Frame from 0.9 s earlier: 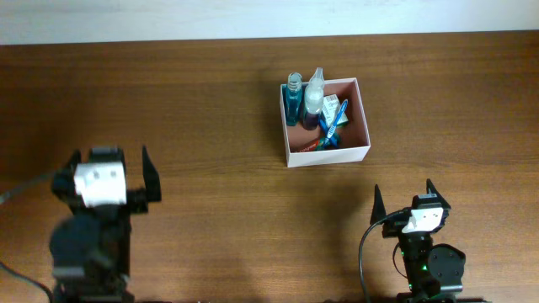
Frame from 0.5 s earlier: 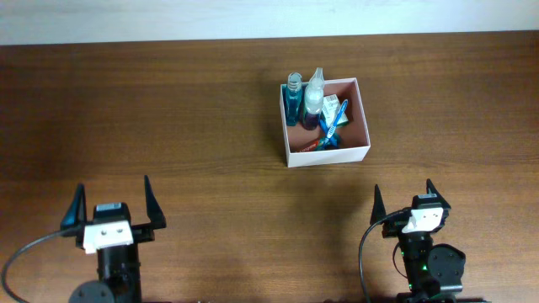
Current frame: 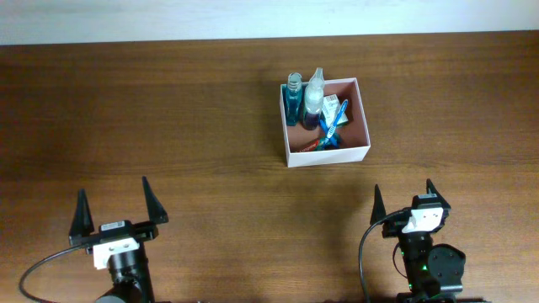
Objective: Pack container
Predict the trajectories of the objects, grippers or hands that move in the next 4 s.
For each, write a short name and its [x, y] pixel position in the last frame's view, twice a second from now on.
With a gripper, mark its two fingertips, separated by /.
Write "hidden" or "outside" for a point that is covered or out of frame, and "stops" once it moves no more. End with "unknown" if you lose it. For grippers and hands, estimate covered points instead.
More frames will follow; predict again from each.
robot's left gripper: [84, 188]/[141, 177] [100, 189]/[152, 180] [132, 193]/[178, 194] stops

